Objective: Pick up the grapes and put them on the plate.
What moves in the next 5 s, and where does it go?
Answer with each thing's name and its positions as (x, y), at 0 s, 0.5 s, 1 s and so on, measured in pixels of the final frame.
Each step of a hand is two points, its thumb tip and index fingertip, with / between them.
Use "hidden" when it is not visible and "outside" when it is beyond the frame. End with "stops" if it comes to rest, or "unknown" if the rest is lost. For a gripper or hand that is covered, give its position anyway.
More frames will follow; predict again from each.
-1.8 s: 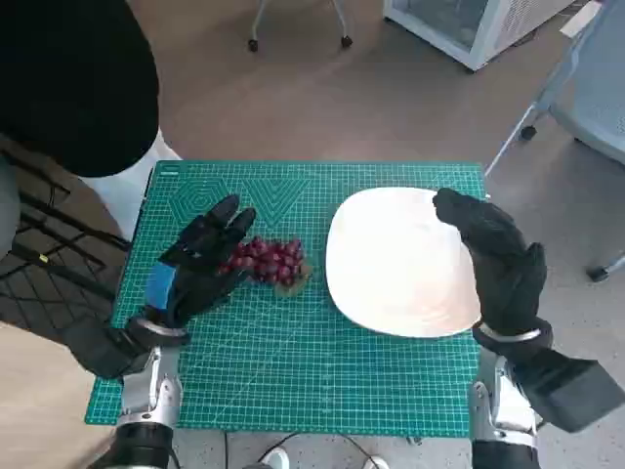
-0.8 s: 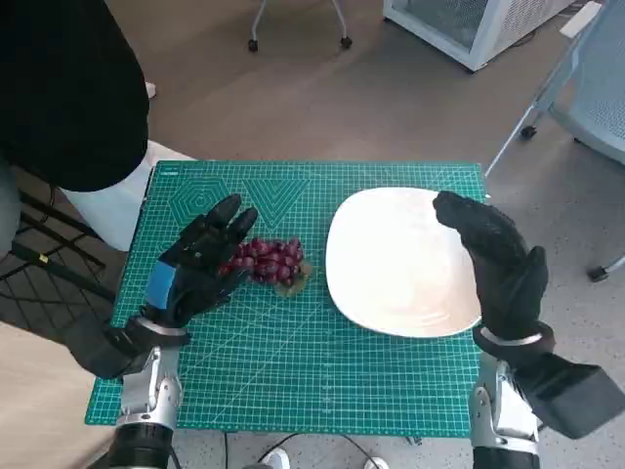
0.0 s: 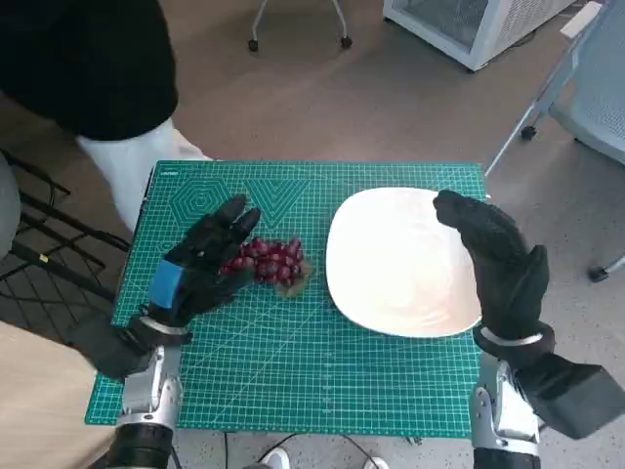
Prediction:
bunch of red grapes: (266, 264) (266, 264) (266, 264) (266, 264) (266, 264) (266, 264) (266, 262) (266, 259) (266, 259) (270, 252) (272, 250)
left robot hand: (252, 274)/(258, 211) (260, 289)/(270, 210) (269, 304)/(281, 208) (272, 302)/(283, 208) (275, 299)/(284, 207) (276, 295)/(285, 205) (275, 285)/(286, 212) (275, 280)/(286, 214) (275, 278)/(288, 218) (277, 268)/(289, 224) (279, 263)/(288, 226)
person's left hand: outside outside (173, 68)/(189, 67) (197, 63)/(210, 65) (222, 57)/(231, 63) (232, 64)/(241, 75) (240, 95)/(248, 106) (244, 98)/(254, 107) (254, 96)/(263, 107) stops

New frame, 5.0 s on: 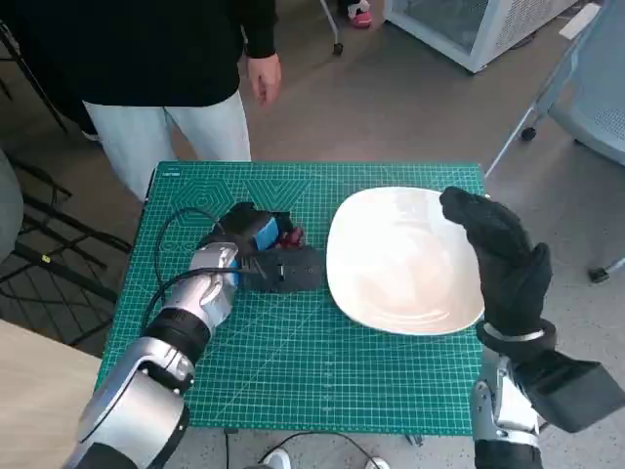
bunch of red grapes: (272, 250) (272, 250) (271, 249) (269, 248) (268, 242) (266, 236) (293, 222) (328, 206) (362, 191) (405, 188) (433, 192)
left robot hand: (279, 263)/(288, 226) (279, 262)/(288, 226) (278, 262)/(287, 226) (276, 261)/(286, 225) (277, 256)/(289, 216) (277, 252)/(291, 208) (307, 240)/(322, 193) (344, 225)/(361, 176) (380, 211)/(399, 160) (423, 209)/(445, 160) (451, 212)/(474, 164)
right robot hand: (543, 245)/(445, 191) (543, 244)/(445, 190) (543, 243)/(445, 190) (542, 243)/(445, 189) (543, 240)/(446, 187) (545, 238)/(447, 185) (547, 241)/(449, 187) (550, 245)/(451, 190) (553, 249)/(454, 193) (564, 256)/(465, 195) (572, 261)/(475, 198)

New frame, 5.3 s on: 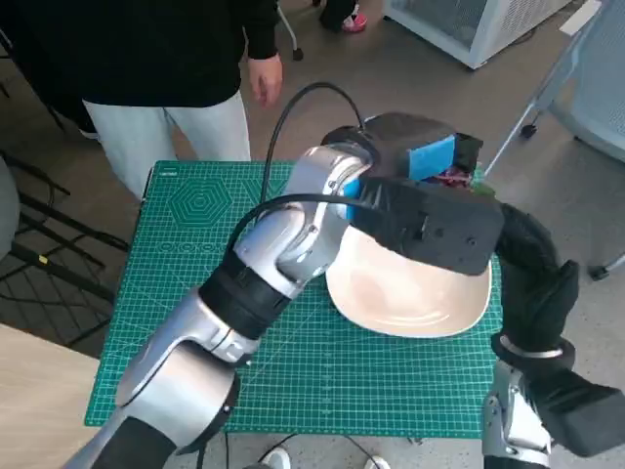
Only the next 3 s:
bunch of red grapes: (435, 198) (423, 225) (407, 247) (408, 250) stops
left robot hand: (453, 217)/(474, 167) (451, 234)/(476, 153) (442, 241)/(458, 138) (394, 228)/(403, 122) (313, 212)/(317, 123) (263, 220)/(254, 150) (254, 225)/(249, 154)
right robot hand: (572, 262)/(478, 199) (573, 260)/(478, 198) (567, 259)/(473, 197) (565, 257)/(469, 196) (564, 257)/(468, 195) (554, 257)/(462, 197) (547, 253)/(455, 196)
person's left hand: (257, 97)/(266, 107) (258, 96)/(267, 106) (255, 97)/(264, 107) (253, 97)/(262, 107) (229, 98)/(241, 109) (187, 101)/(202, 110) outside

